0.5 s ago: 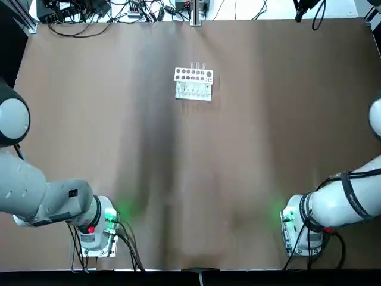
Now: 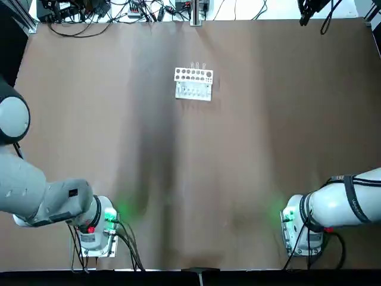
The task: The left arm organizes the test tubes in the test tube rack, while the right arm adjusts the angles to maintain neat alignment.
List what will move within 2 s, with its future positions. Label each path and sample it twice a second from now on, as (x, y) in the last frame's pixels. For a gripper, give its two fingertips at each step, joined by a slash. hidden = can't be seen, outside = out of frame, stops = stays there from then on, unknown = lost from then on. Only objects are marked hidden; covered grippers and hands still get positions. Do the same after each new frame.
right gripper: (302, 25)/(305, 24) (300, 22)/(319, 21) (305, 19)/(326, 18) (311, 16)/(333, 16) (315, 13)/(338, 14)

